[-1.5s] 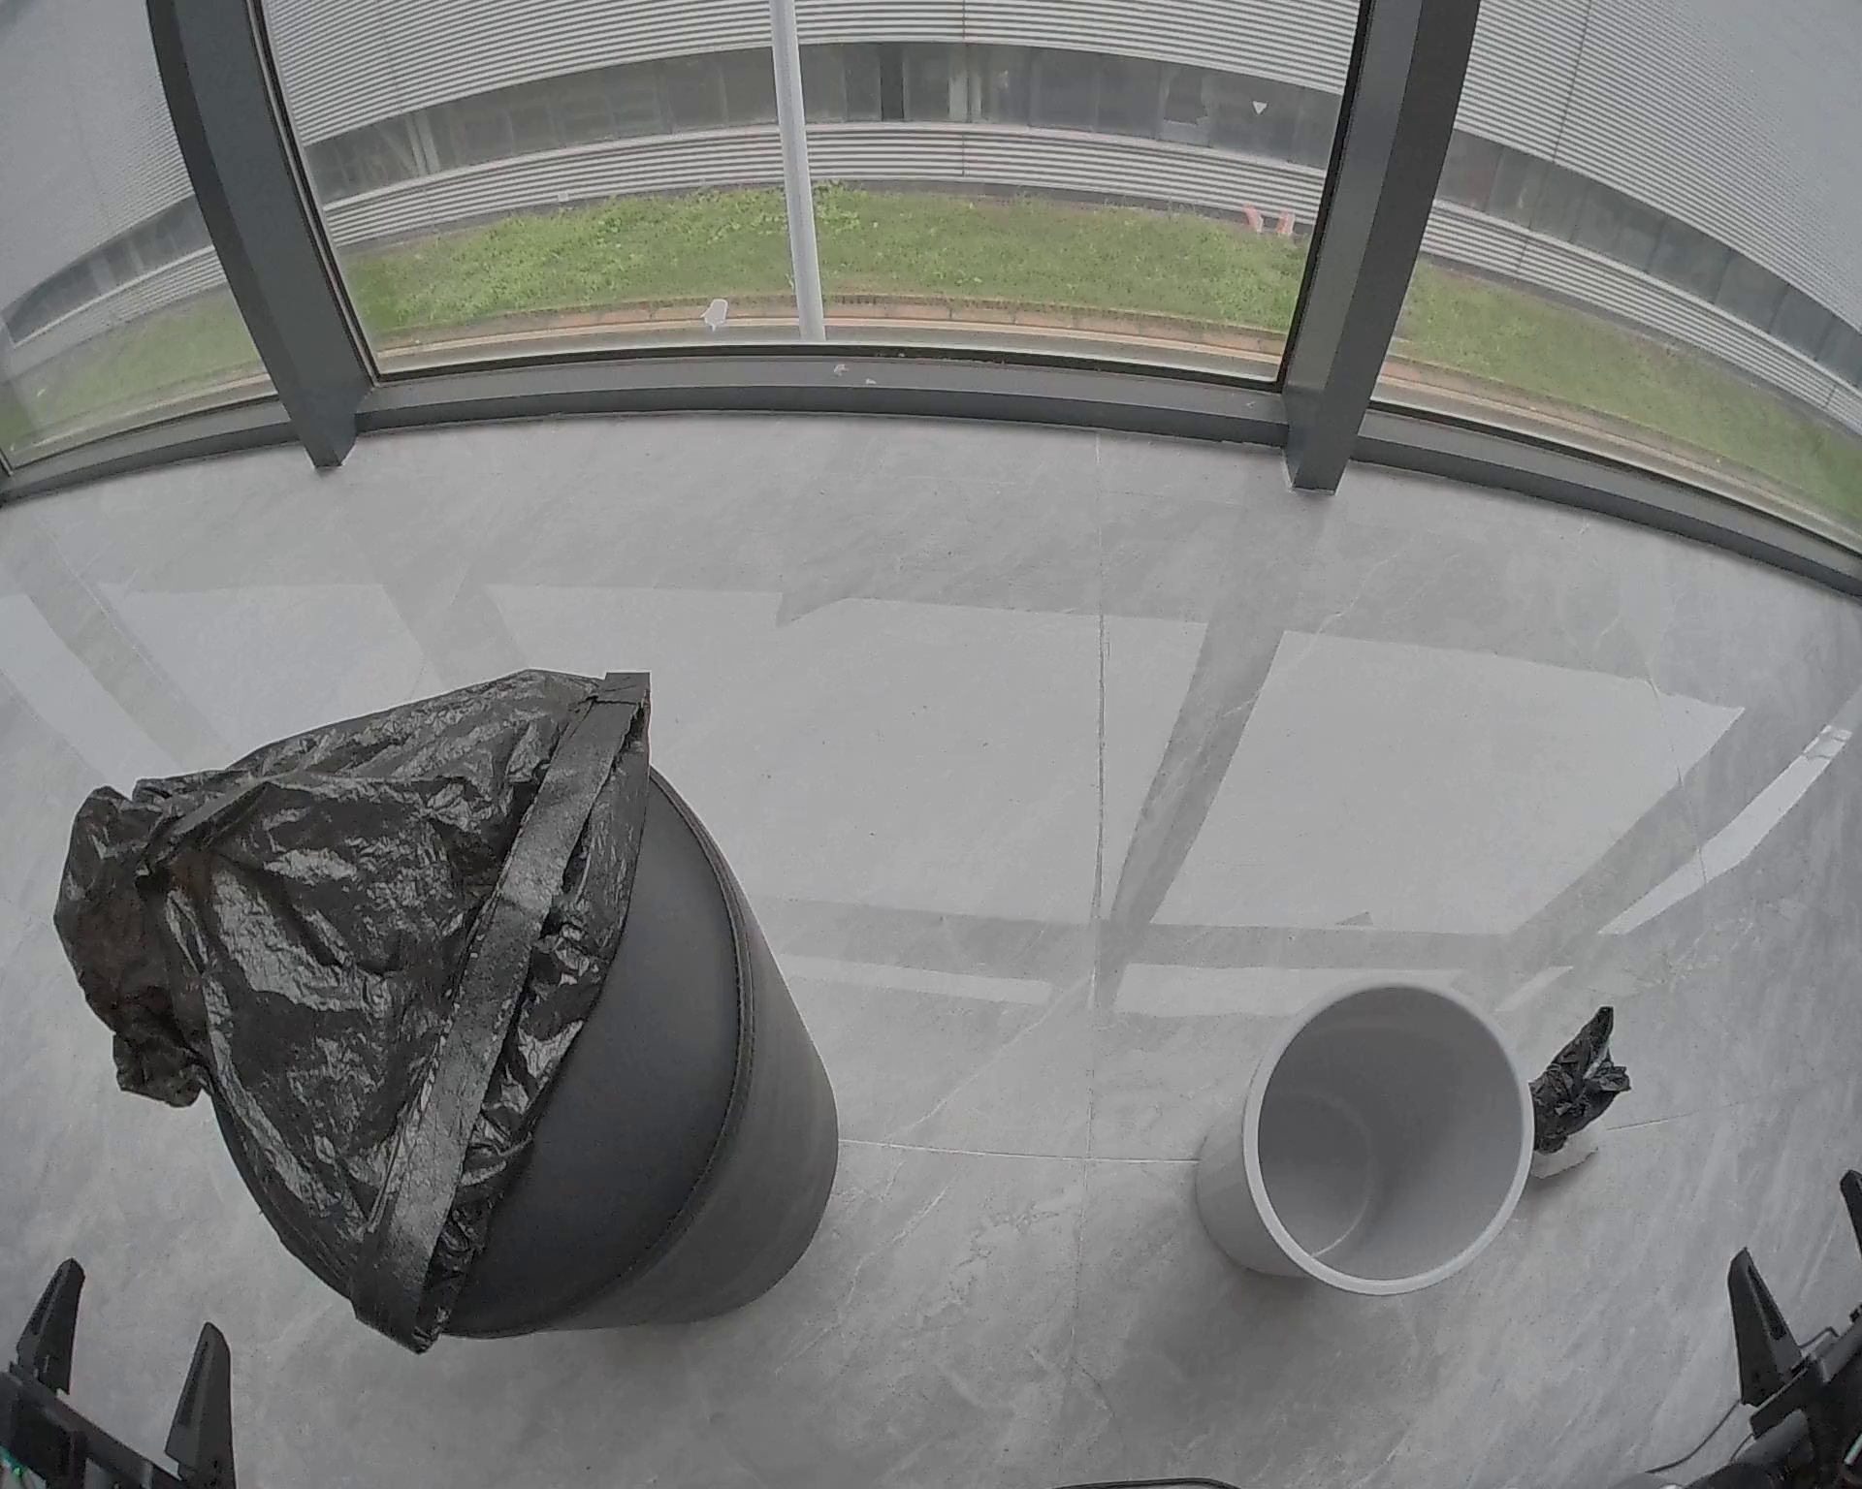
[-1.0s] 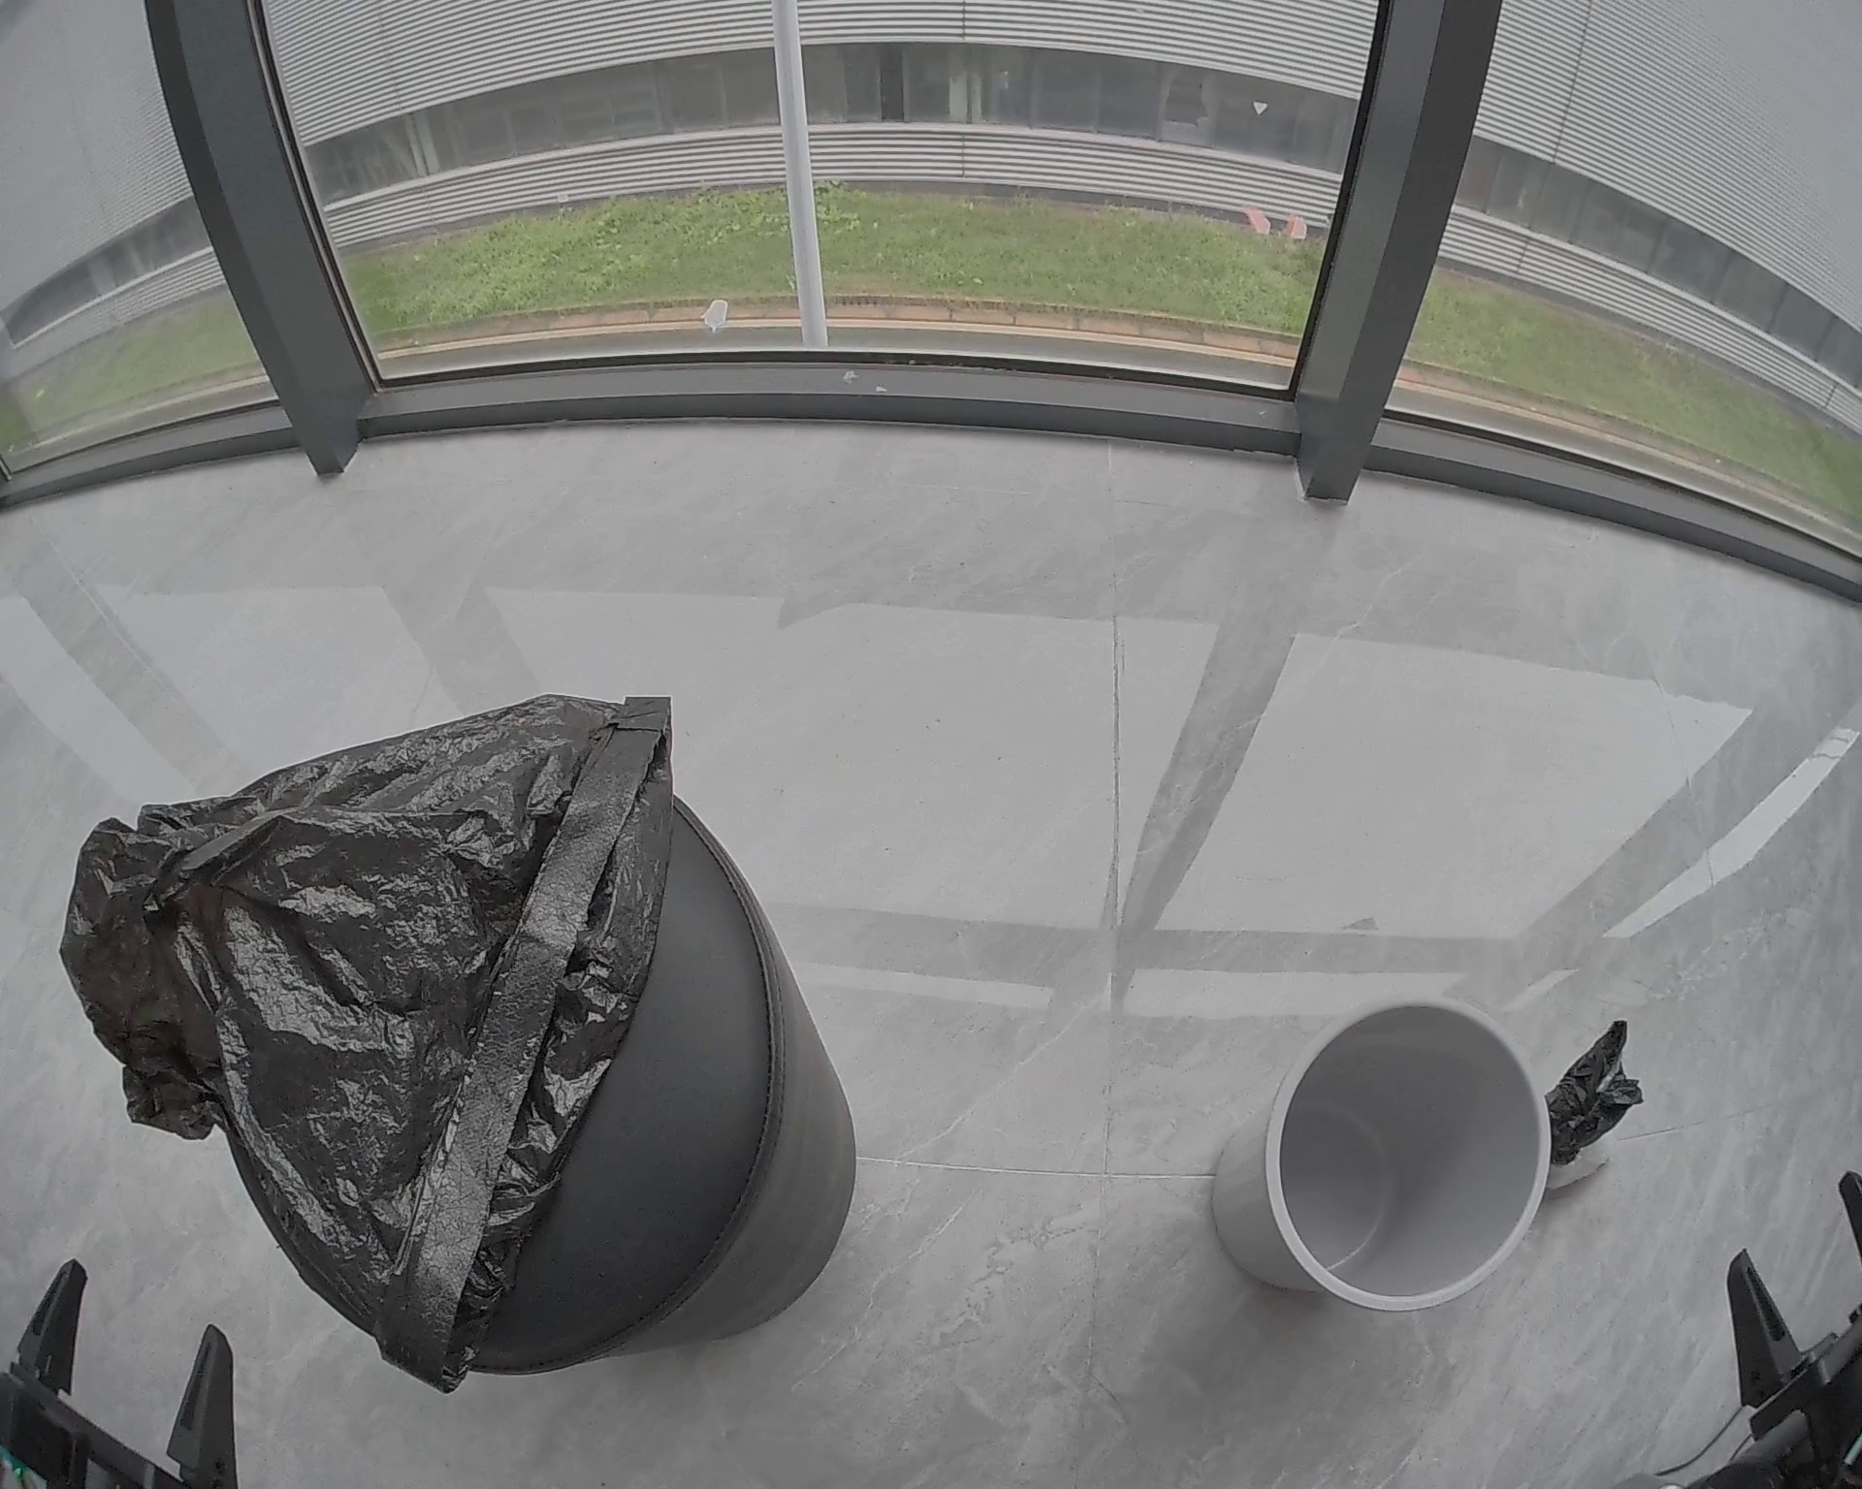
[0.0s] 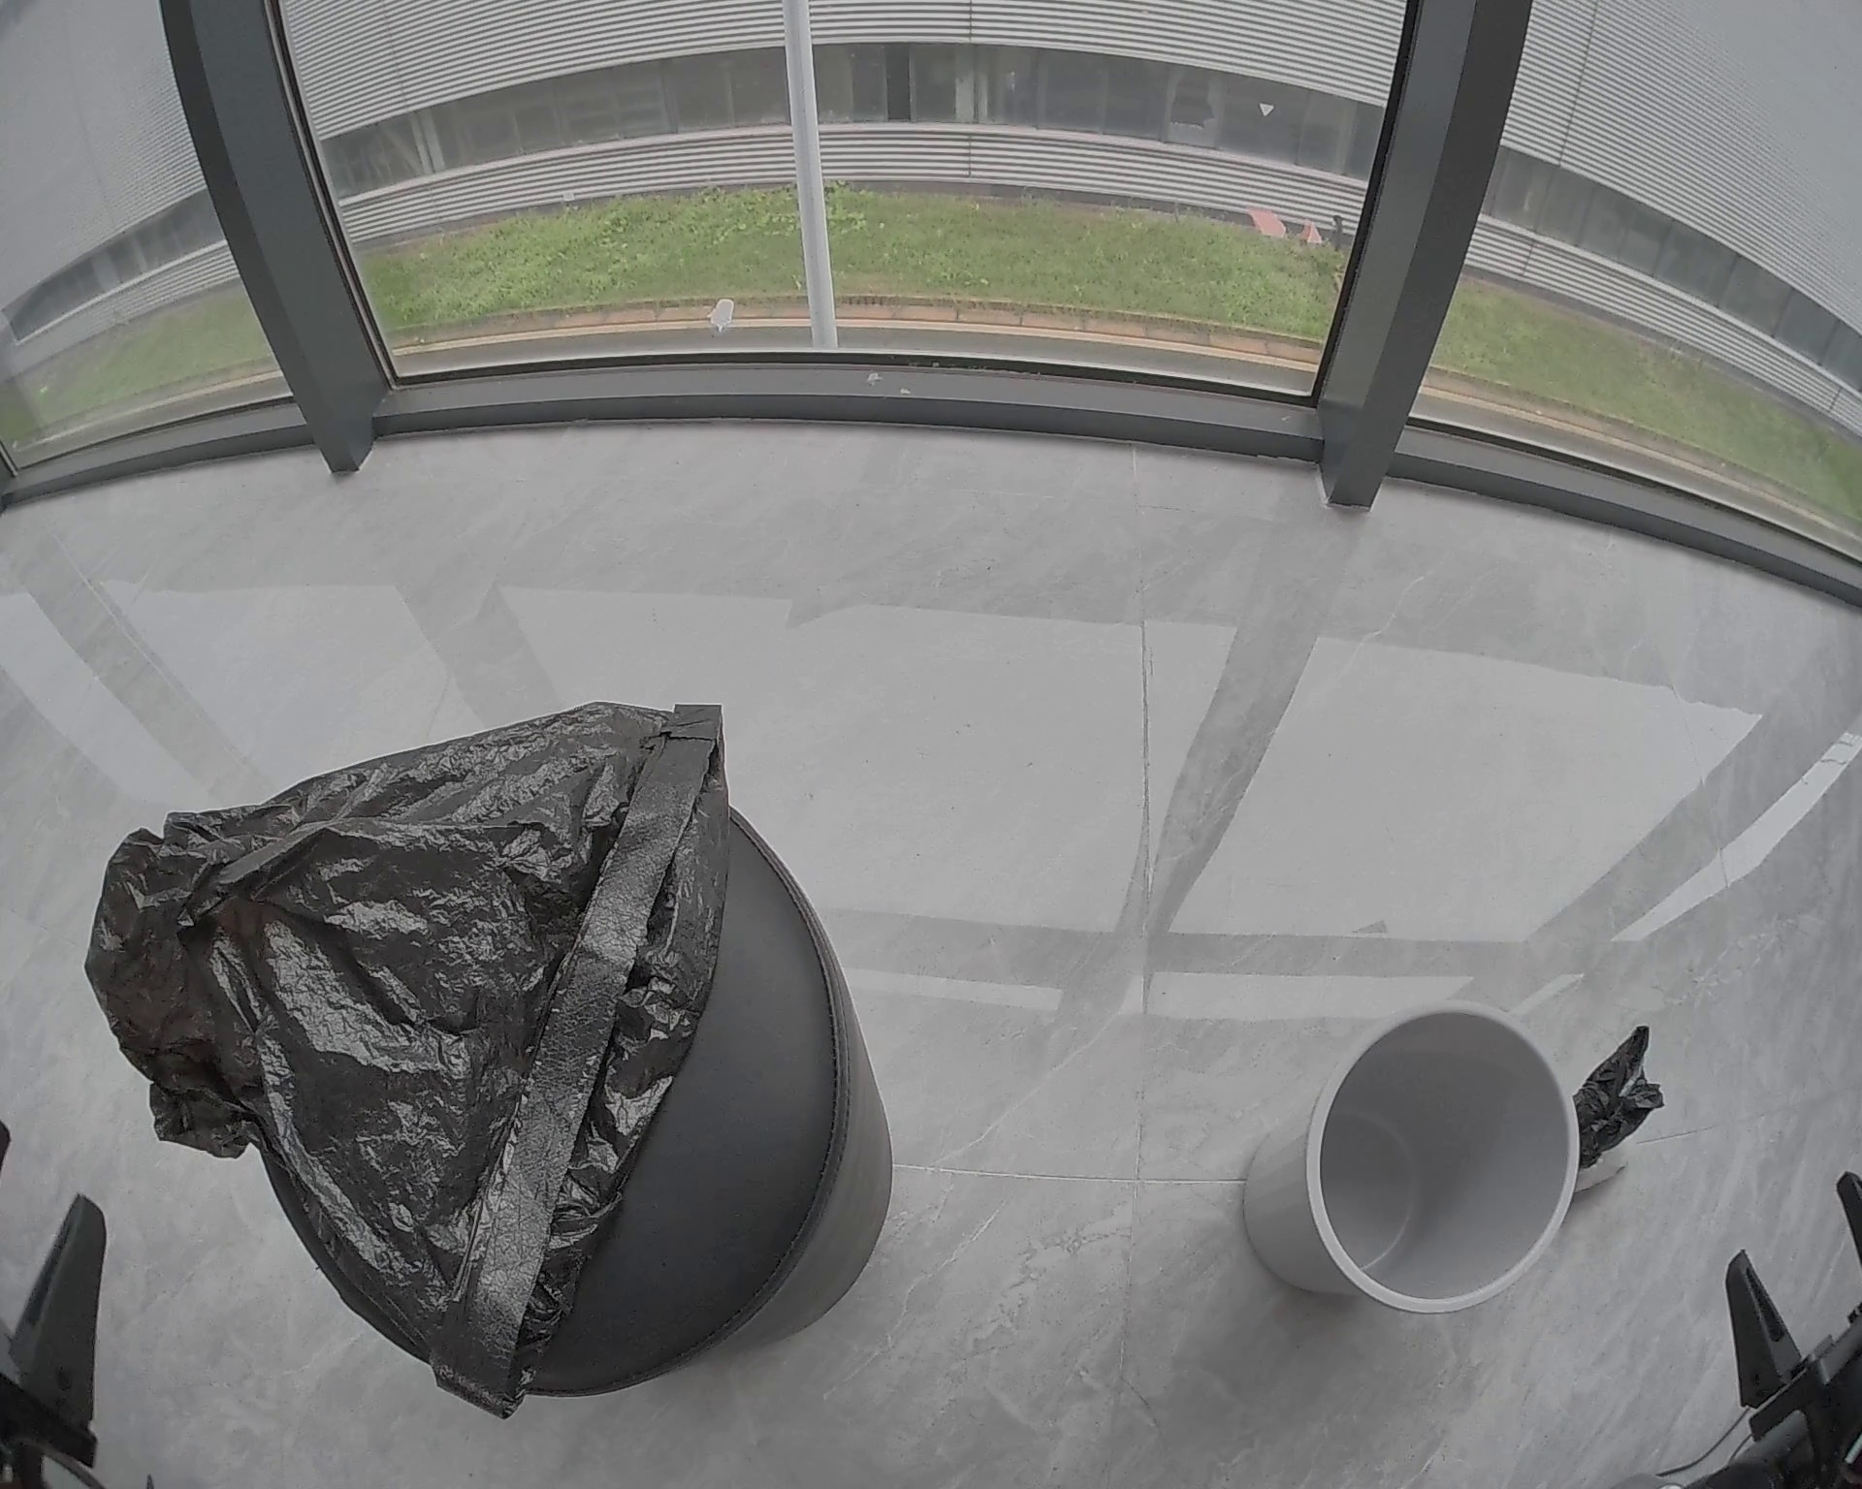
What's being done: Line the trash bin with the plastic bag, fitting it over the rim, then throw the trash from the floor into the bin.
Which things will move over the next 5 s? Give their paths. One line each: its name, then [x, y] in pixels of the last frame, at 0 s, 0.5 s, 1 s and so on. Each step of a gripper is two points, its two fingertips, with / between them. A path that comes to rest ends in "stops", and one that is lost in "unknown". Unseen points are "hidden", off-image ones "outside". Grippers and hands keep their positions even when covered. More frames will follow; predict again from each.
black plastic bag: [419, 997] [419, 997] [419, 997] [419, 997] [419, 997] [419, 997] [419, 997] [421, 995] [419, 986] [422, 930] [438, 881]
robot's left gripper: [11, 1129]/[96, 1208] [145, 1225]/[238, 1338] [220, 1247]/[346, 1393] [349, 1238]/[439, 1405] [403, 1266]/[508, 1427] [440, 1243]/[552, 1386] [451, 1240]/[568, 1384] [487, 1261]/[554, 1341] [503, 1279]/[508, 1285] [421, 1056]/[427, 1064] [371, 870]/[376, 879]
robot's right gripper: [1753, 1252]/[1853, 1177] [1744, 1255]/[1844, 1180] [1734, 1258]/[1835, 1183] [1728, 1260]/[1830, 1185] [1728, 1260]/[1830, 1186] [1733, 1258]/[1833, 1184] [1736, 1258]/[1836, 1183] [1738, 1258]/[1837, 1182] [1738, 1258]/[1837, 1182] [1725, 1272]/[1825, 1186] [1736, 1240]/[1831, 1132]

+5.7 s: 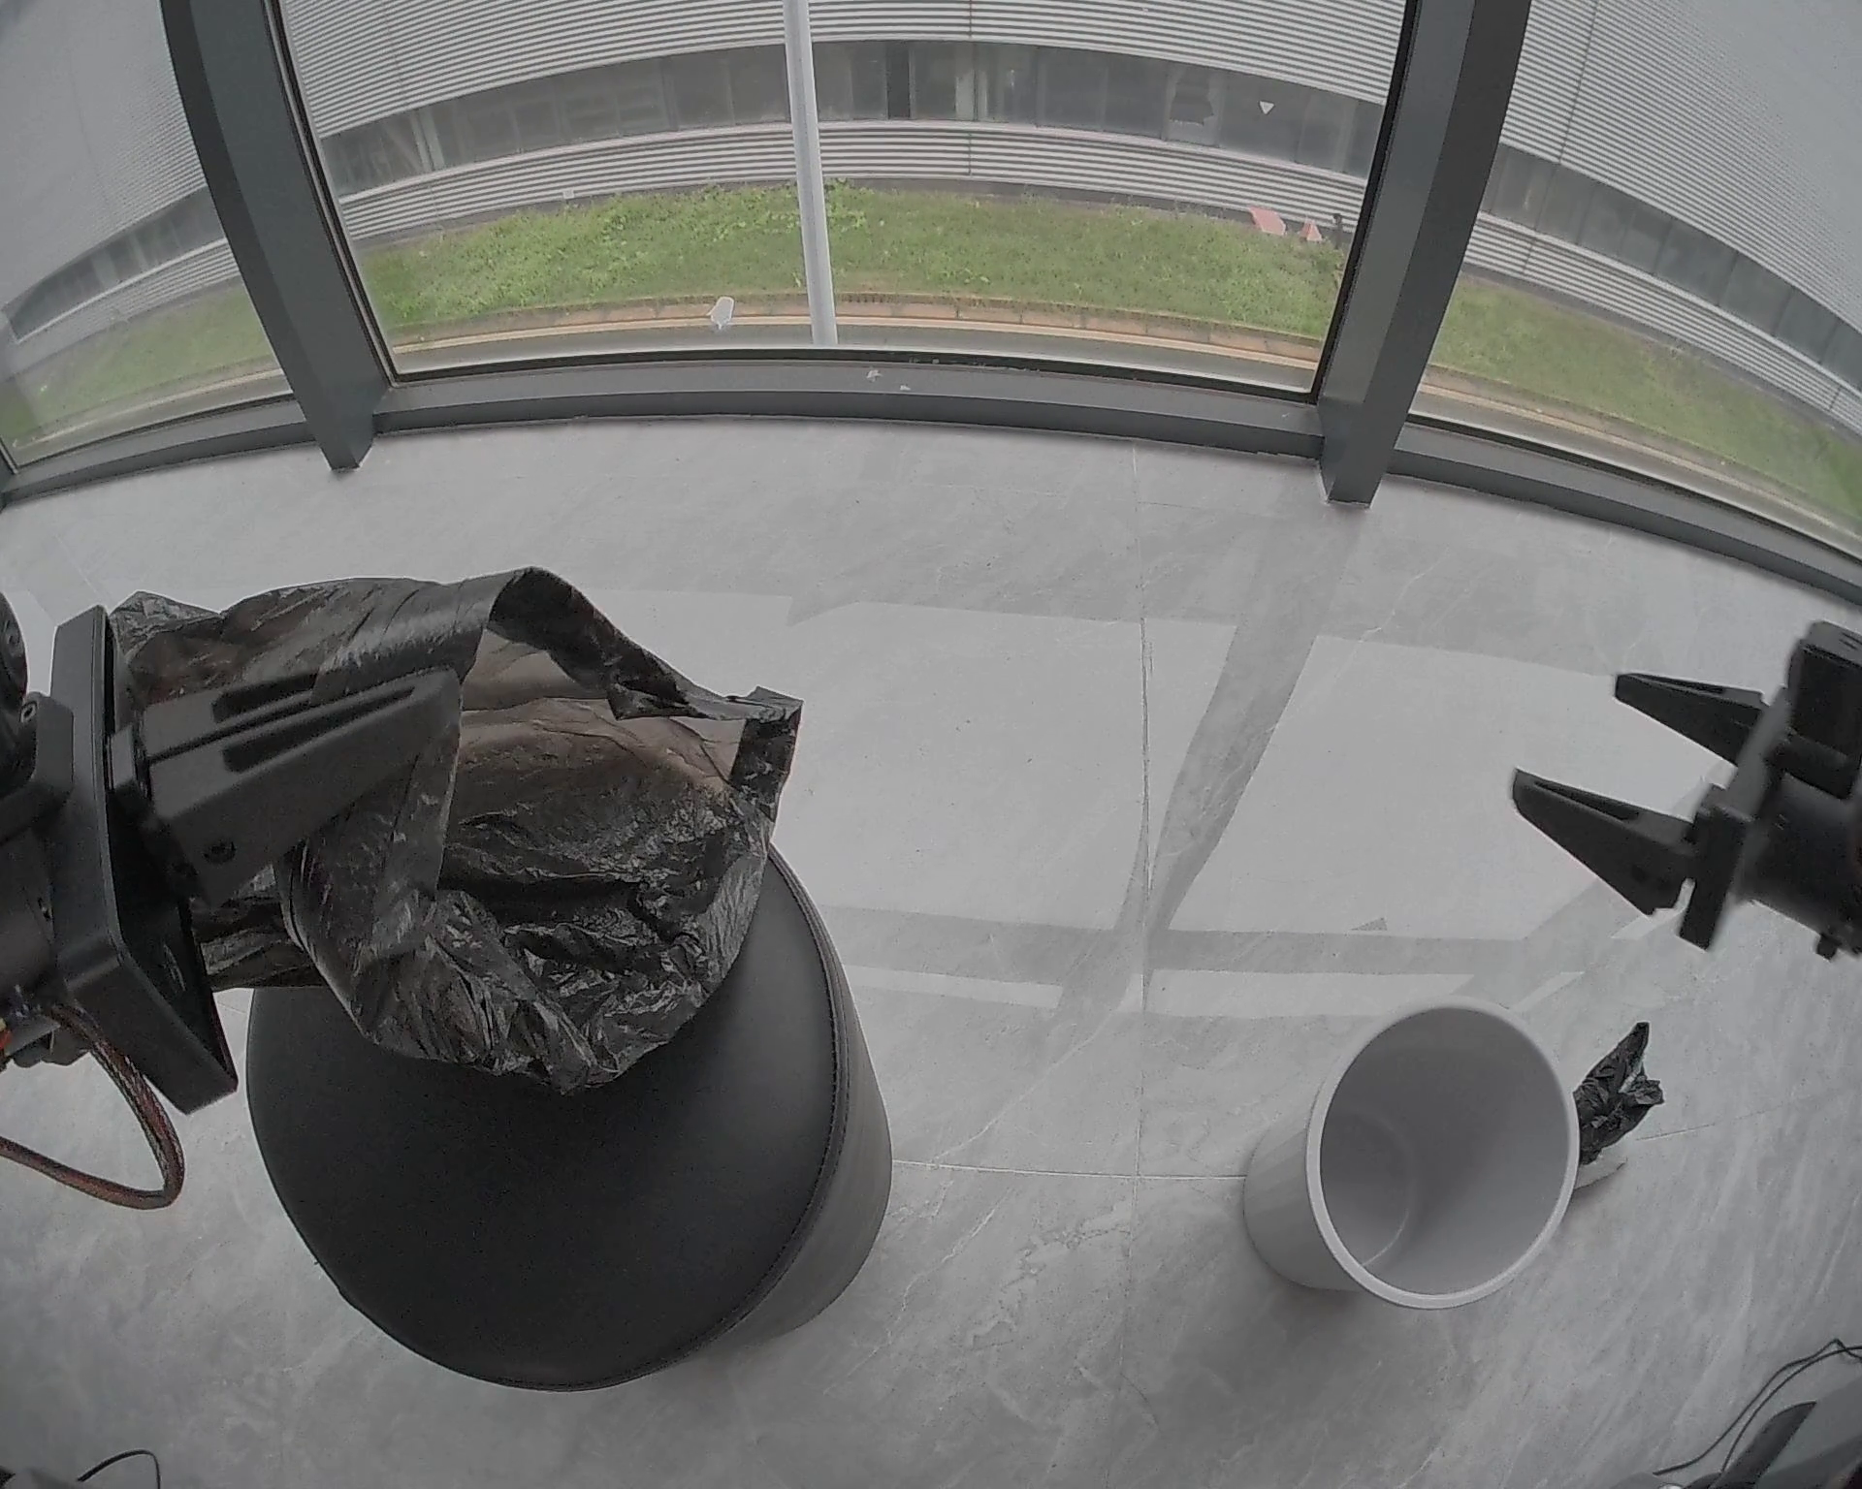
black plastic bag: [465, 814] [539, 747] [581, 758] [607, 761] [687, 750] [831, 727] [962, 753] [1030, 758] [1083, 812] [1129, 858] [1151, 892]
small crumpled black trash: [1612, 1099] [1612, 1099] [1612, 1099] [1612, 1099] [1612, 1099] [1612, 1099] [1612, 1099] [1596, 1104] [1531, 1124] [1481, 1147] [1420, 1105]
robot's left gripper: [452, 681]/[458, 692] [537, 471]/[542, 482] [607, 546]/[613, 559] [647, 485]/[653, 498] [653, 634]/[659, 649] [631, 709]/[636, 719] [636, 694]/[640, 698] [766, 799]/[770, 804] [823, 872]/[827, 877] [863, 923]/[867, 928] [899, 994]/[902, 999]
robot's right gripper: [1529, 766]/[1623, 674] [1030, 805]/[1129, 672] [896, 941]/[990, 782] [910, 928]/[994, 803] [982, 795]/[986, 791] [1169, 744]/[1173, 741] [1261, 711]/[1264, 708] [1314, 672]/[1317, 670] [1349, 731]/[1352, 727] [1380, 747]/[1382, 744] [1391, 804]/[1393, 801]

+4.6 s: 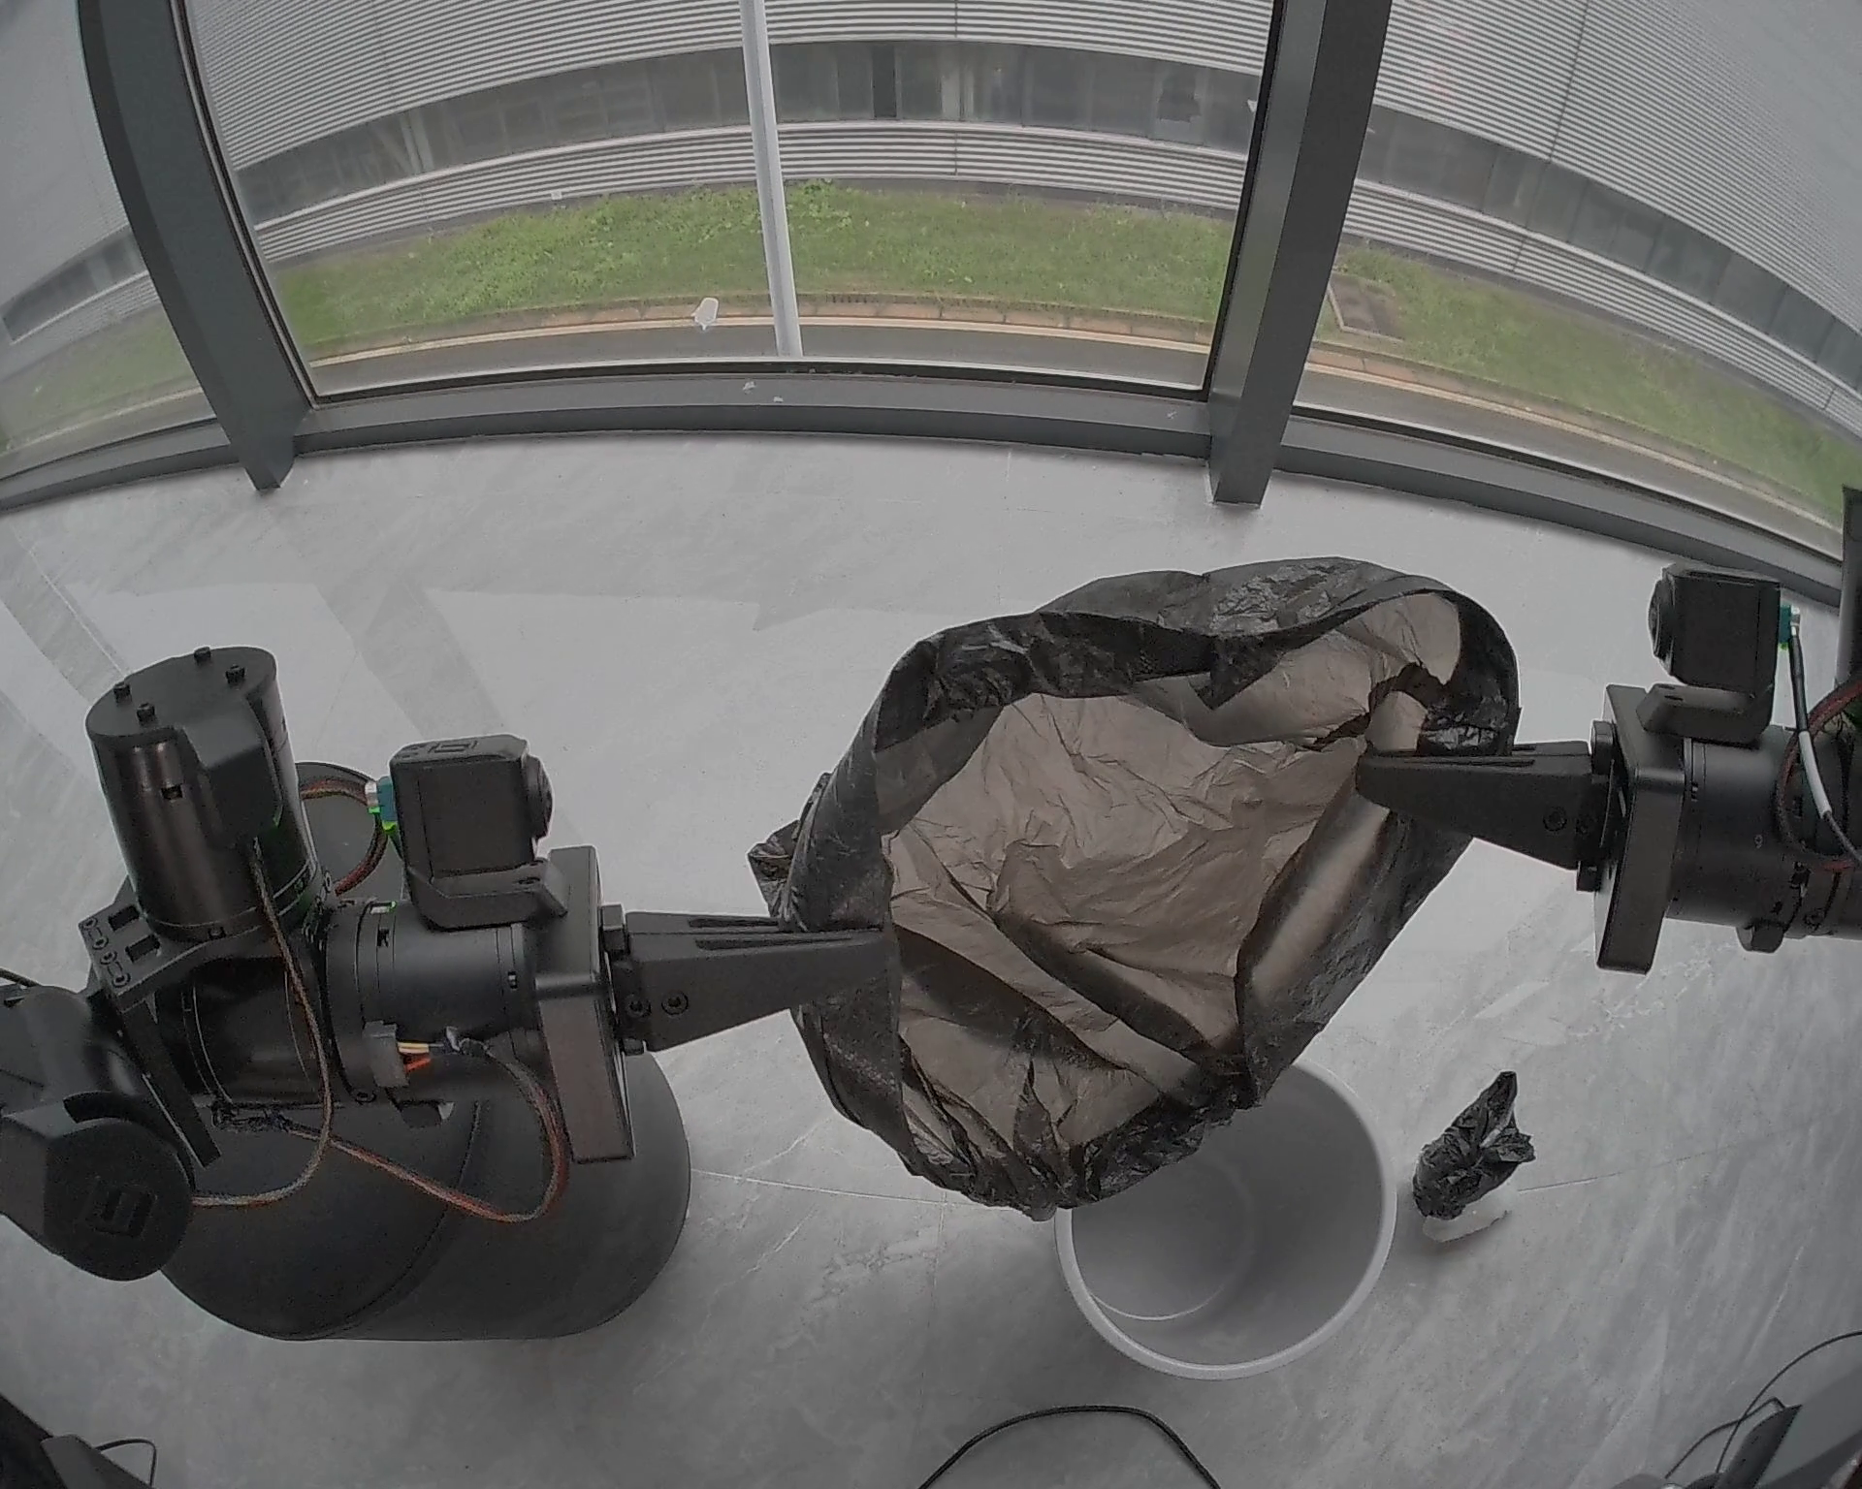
black plastic bag: [1137, 867] [1155, 898] [1174, 980] [1196, 1064] [1186, 1066] [1094, 1149] [1014, 1211] [972, 1229] [1030, 1192] [1078, 1160] [1100, 1126]
small crumpled black trash: [1472, 1152] [1407, 1094] hidden hidden hidden hidden [1344, 1064] stops
robot's left gripper: [878, 952]/[882, 957] [901, 997]/[905, 1002] [935, 1073]/[938, 1078] [976, 1202]/[979, 1207] [983, 1239]/[986, 1244] [874, 1343]/[876, 1348] [833, 1346]/[835, 1351] [808, 1330]/[809, 1336] [843, 1225]/[846, 1229] [881, 1226]/[885, 1229] [905, 1103]/[909, 1106]
robot's right gripper: [1379, 762]/[1382, 759] [1399, 805]/[1400, 802] [1413, 915]/[1415, 911] [1422, 962]/[1423, 960] [1378, 1022]/[1378, 1020] [1255, 1207]/[1255, 1206] [1134, 1254]/[1134, 1254] [1063, 1229]/[1064, 1228] [1209, 1085]/[1210, 1085] [1263, 1232]/[1265, 1231] [1267, 1171]/[1268, 1170]

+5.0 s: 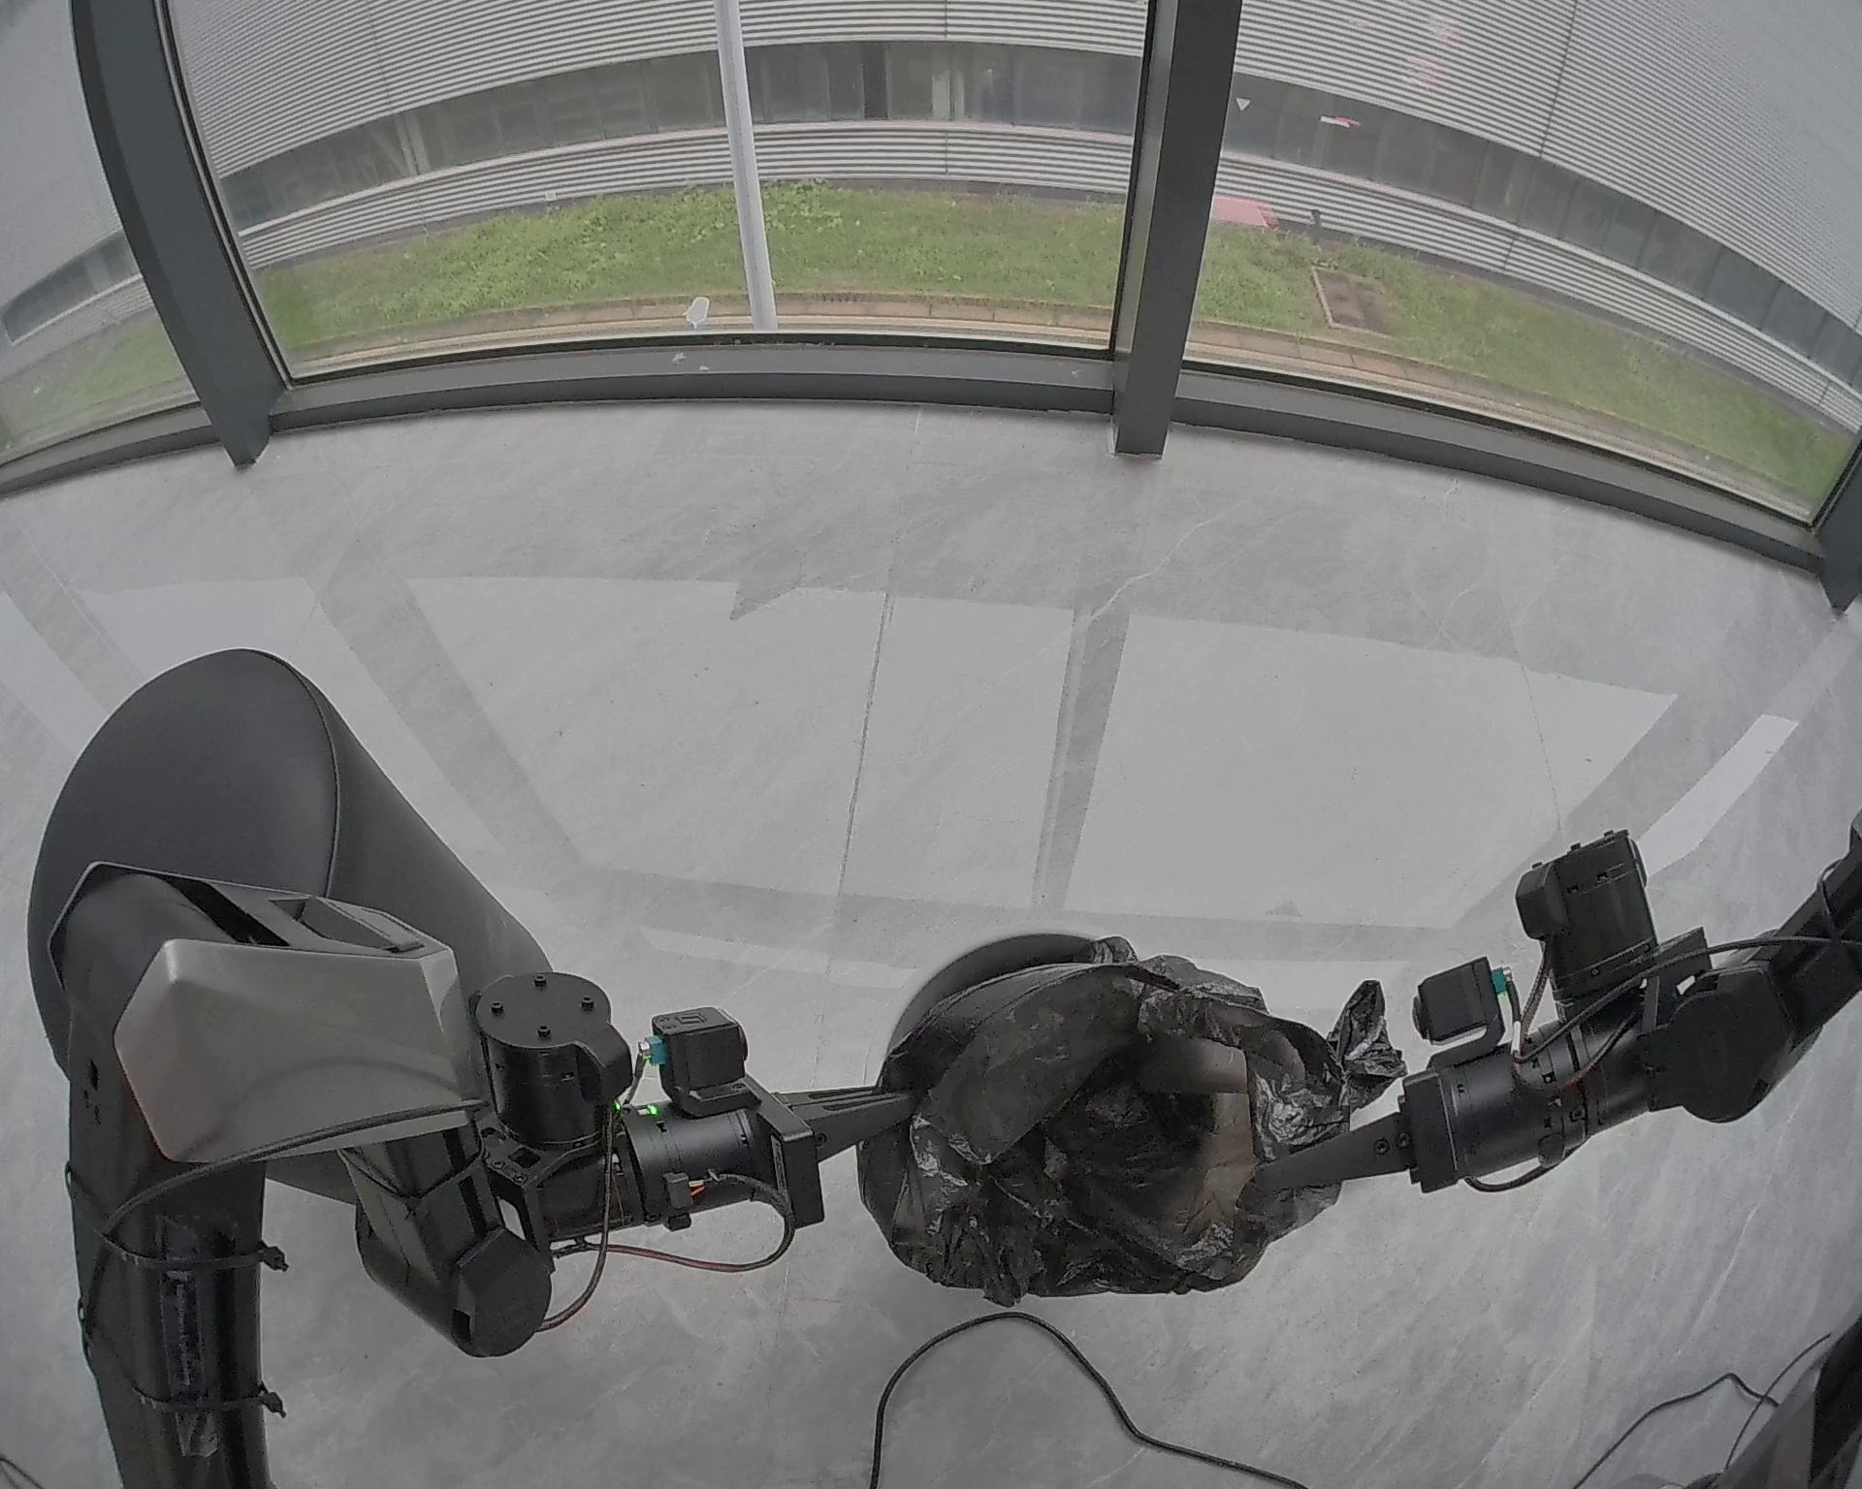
black plastic bag: [1100, 1126] [1050, 1128] [1048, 1114] [1042, 1120] [1036, 1120] [1038, 1100] [1051, 1099] [1066, 1101] [1058, 1099] [1050, 1099] [1043, 1099]
robot's left gripper: [905, 1103]/[909, 1106] [848, 1095]/[852, 1098] [882, 1073]/[886, 1075] [836, 1048]/[840, 1050] [840, 1100]/[844, 1102] [843, 1006]/[847, 1008] [878, 968]/[881, 969] [896, 1022]/[901, 1024] [950, 1023]/[954, 1026] [928, 963]/[1014, 1037] [957, 893]/[1045, 976]
robot's right gripper: [1267, 1171]/[1268, 1170] [1235, 1124]/[1238, 1123] [1217, 1100]/[1220, 1098] [1228, 1071]/[1231, 1068] [1236, 1112]/[1240, 1110] [1220, 1062]/[1223, 1059] [1257, 1105]/[1260, 1103] [1230, 1011]/[1233, 1008] [1209, 1036]/[1213, 1033] [1187, 1033]/[1191, 1030] [1177, 1040]/[1180, 1037]

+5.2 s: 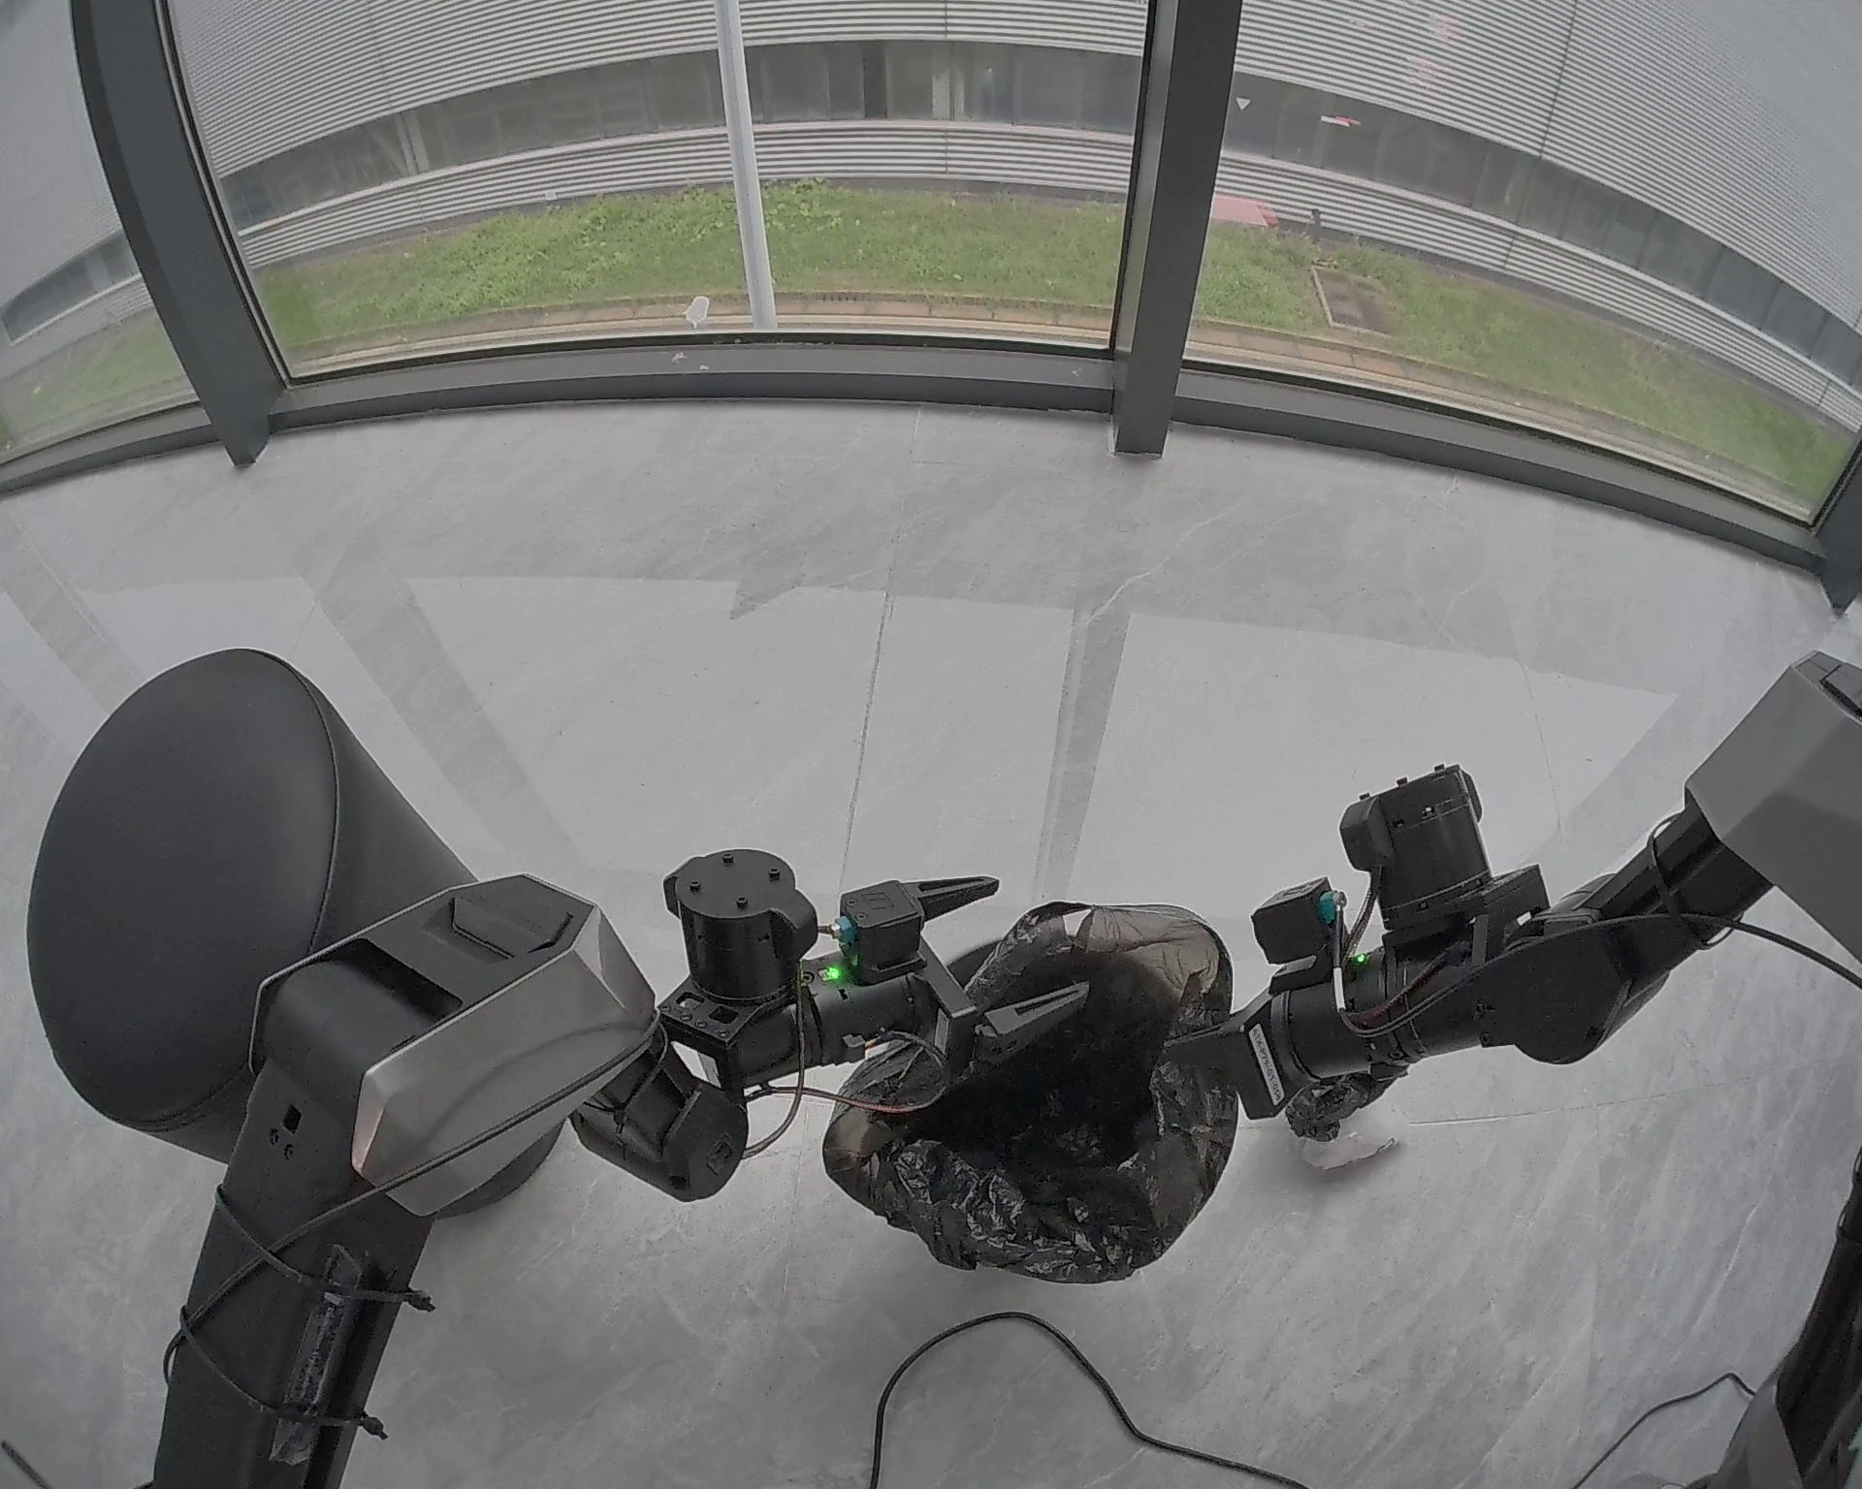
robot's left gripper: [996, 897]/[1078, 995] [1040, 938]/[1074, 983] [1046, 946]/[1050, 952] [951, 910]/[956, 915] [945, 888]/[950, 893] [971, 872]/[975, 877] [983, 876]/[987, 882] [961, 854]/[1010, 913] [940, 822]/[1026, 922] [919, 867]/[1012, 961] [917, 947]/[1018, 1043]
robot's right gripper: [1173, 1041]/[1177, 1038] [1168, 1036]/[1171, 1033] [1168, 1031]/[1172, 1028] [1150, 1035]/[1154, 1032] [1135, 1054]/[1139, 1051] [1148, 1068]/[1235, 999] [1172, 1018]/[1267, 960] [1183, 1010]/[1277, 954] [1201, 1006]/[1294, 952] [1202, 1002]/[1297, 947] [1117, 1138]/[1207, 1060]

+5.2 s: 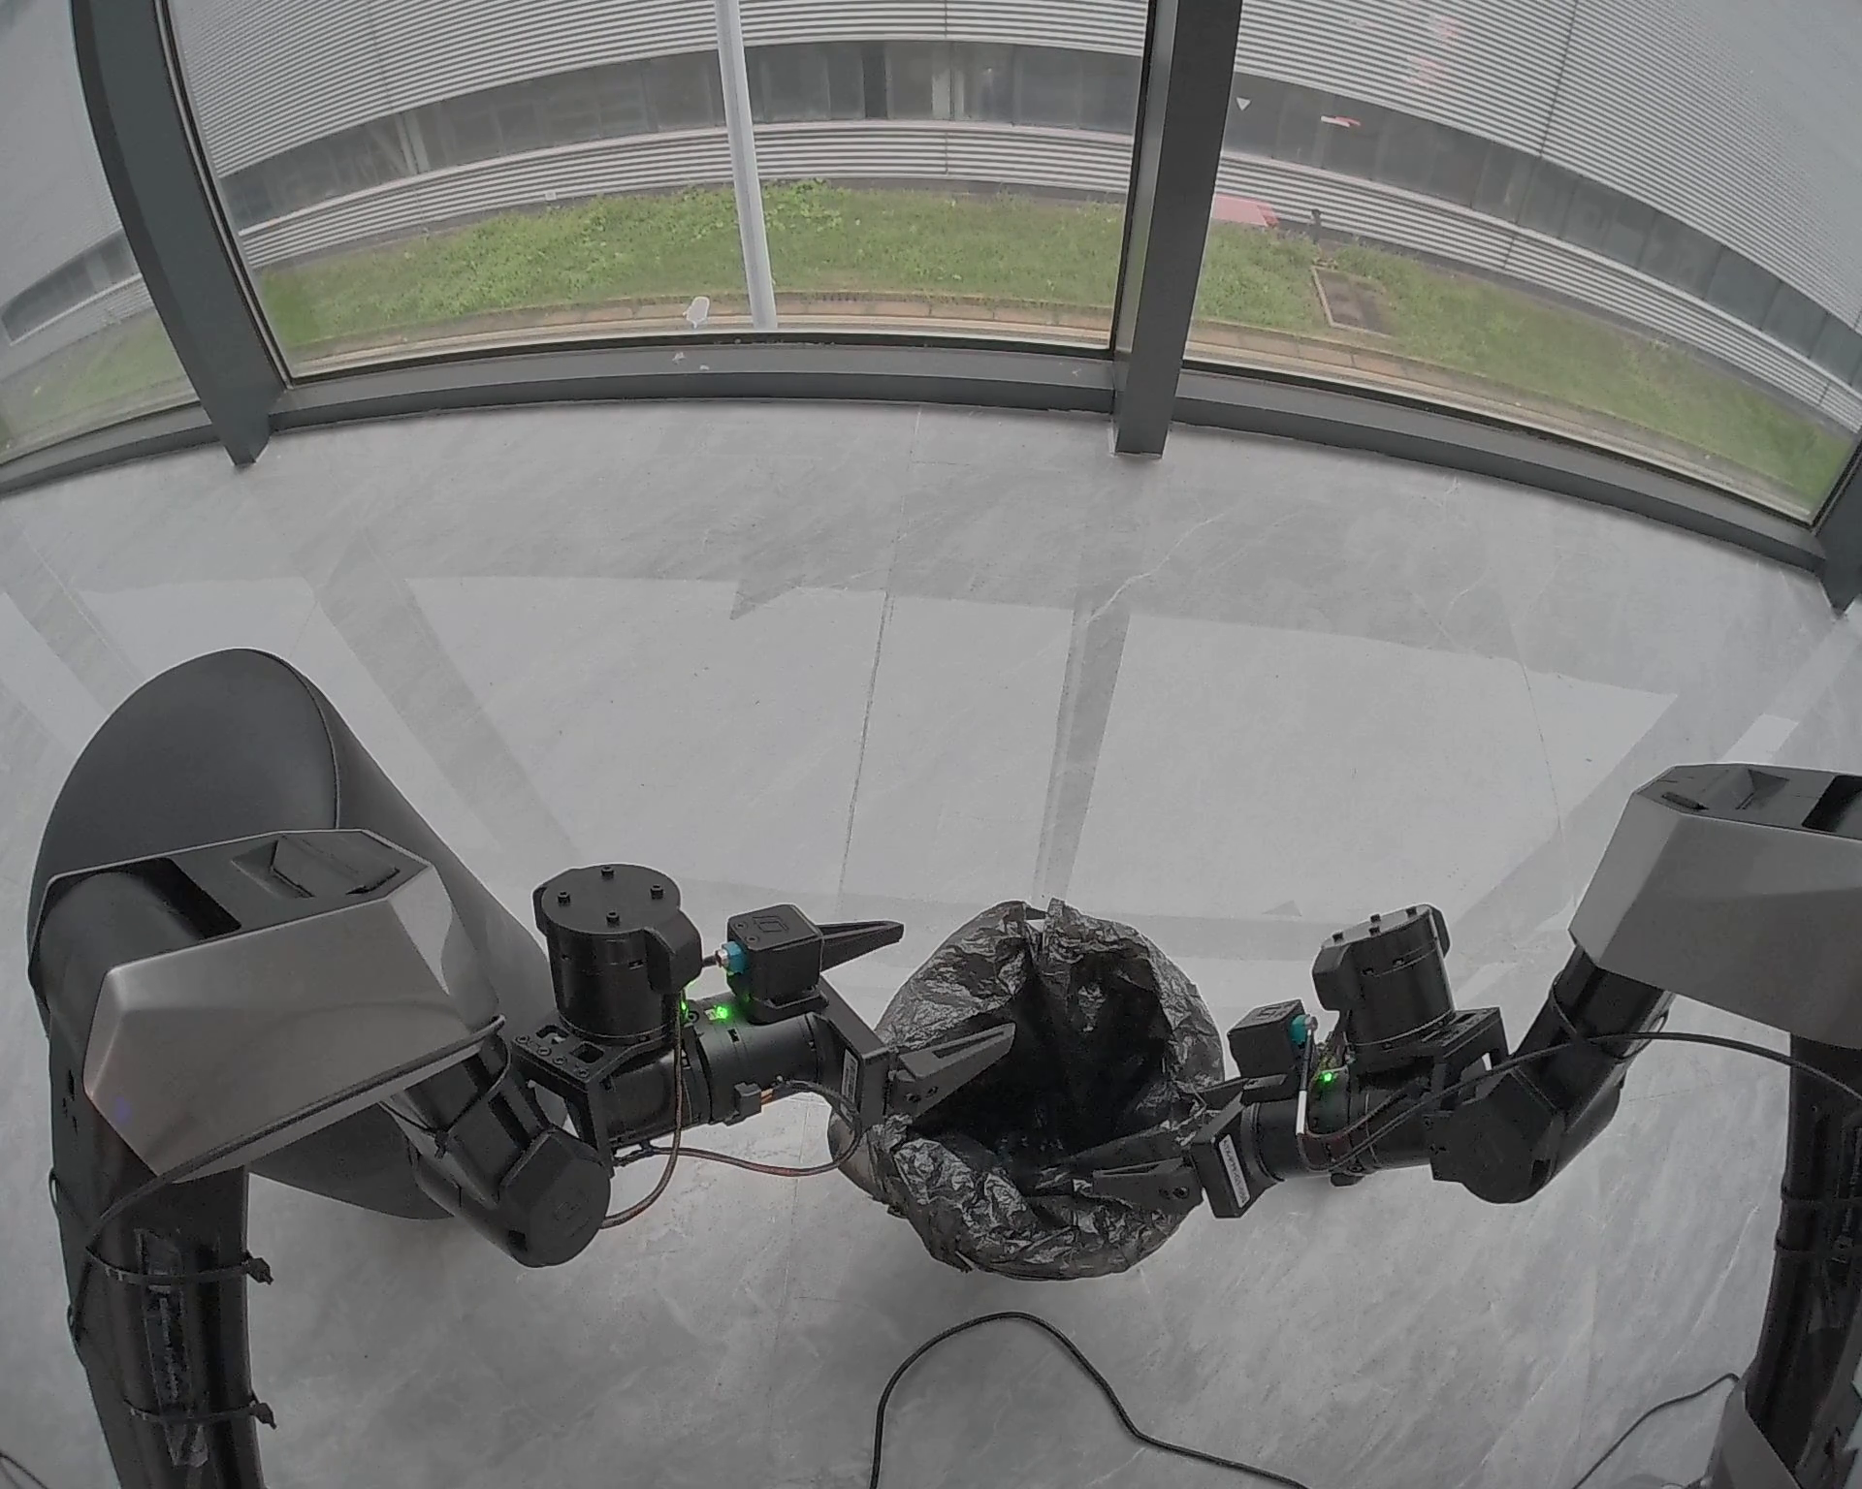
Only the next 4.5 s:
black plastic bag: [1030, 1091] [1030, 1091] [1030, 1091] [1029, 1062] [1028, 991] [1031, 999] [1033, 1029] stops
small crumpled black trash: hidden hidden hidden [1340, 1042] [1328, 985] [1331, 994] [1335, 1020] [1335, 1024] [1335, 1024] [1351, 975]
robot's left gripper: [902, 942]/[1005, 1038] [888, 943]/[991, 1039] [892, 942]/[997, 1038] [891, 945]/[1019, 991] [892, 934]/[1023, 979] [878, 916]/[1007, 967] [882, 846]/[1019, 899] [883, 832]/[1022, 886] [871, 827]/[1012, 878] [868, 819]/[1010, 868]
robot's right gripper: [1104, 1170]/[1192, 1095] [1063, 1172]/[1149, 1098] [1085, 1158]/[1174, 1077] [1202, 1104]/[1289, 1030] [1266, 989]/[1350, 924] [1327, 938]/[1410, 883] [1323, 1019]/[1405, 961] [1313, 1002]/[1393, 947] [1282, 1020]/[1357, 959] [1323, 957]/[1327, 954]

